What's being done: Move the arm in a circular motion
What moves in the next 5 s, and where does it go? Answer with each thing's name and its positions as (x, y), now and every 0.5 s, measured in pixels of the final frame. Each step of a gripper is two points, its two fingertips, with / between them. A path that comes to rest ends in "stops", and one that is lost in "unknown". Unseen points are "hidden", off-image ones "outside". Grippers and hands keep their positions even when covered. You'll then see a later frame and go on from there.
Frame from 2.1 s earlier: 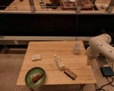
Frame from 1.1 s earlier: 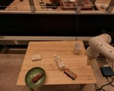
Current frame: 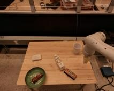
robot's right gripper: (83, 62)/(80, 52) (78, 61)/(74, 51) (69, 60)/(64, 51) (62, 57)/(57, 50) (61, 52)/(56, 44) (75, 44)/(73, 37) (92, 50)/(91, 41) (90, 61)/(89, 51) (73, 67)/(67, 58) (54, 62)/(47, 55) (62, 49)/(57, 42)

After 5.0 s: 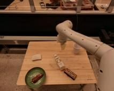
robot's right gripper: (62, 49)/(57, 42) (83, 49)/(81, 40) (91, 59)/(90, 50) (85, 68)/(80, 58) (68, 70)/(61, 60) (57, 55)/(51, 46) (79, 46)/(75, 37) (95, 57)/(94, 47) (84, 69)/(79, 58) (65, 69)/(58, 59) (60, 54)/(54, 46)

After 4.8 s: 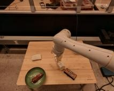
robot's right gripper: (58, 61)/(51, 53) (71, 47)/(67, 39) (84, 51)/(82, 42) (86, 62)/(83, 52) (77, 67)/(73, 57) (62, 60)/(56, 52) (68, 48)/(64, 39) (82, 49)/(80, 39) (90, 57)/(89, 48) (81, 69)/(76, 59) (67, 66)/(60, 57)

